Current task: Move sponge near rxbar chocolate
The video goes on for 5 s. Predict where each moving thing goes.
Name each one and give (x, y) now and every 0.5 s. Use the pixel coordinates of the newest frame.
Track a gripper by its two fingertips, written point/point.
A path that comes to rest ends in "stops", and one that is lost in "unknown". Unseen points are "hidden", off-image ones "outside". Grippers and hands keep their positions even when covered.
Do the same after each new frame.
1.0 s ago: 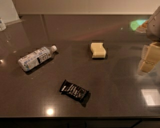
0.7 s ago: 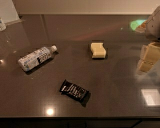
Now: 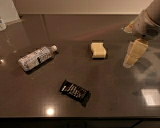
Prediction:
yellow sponge: (98, 50) (98, 50) (98, 50) (98, 50) (98, 50) (98, 50) (97, 49) (97, 49) (96, 50) (94, 57) (90, 64)
robot gripper: (124, 31)/(126, 67) (116, 32)/(116, 64) (111, 34)/(110, 62) (108, 35)/(106, 61) (105, 36)/(102, 60) (102, 41)/(100, 58) (100, 45)/(100, 55) (100, 46)/(100, 54) (99, 47)/(100, 56) (97, 53)/(98, 63) (94, 59)/(96, 71)

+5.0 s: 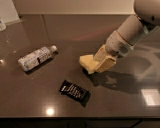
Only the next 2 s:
yellow sponge: (90, 64) (87, 70) (86, 75) (86, 77) (85, 80)
robot gripper: (94, 59)/(96, 71) (90, 65)/(93, 77) (89, 65)/(94, 84) (89, 62)/(97, 90) (89, 59)/(99, 96)

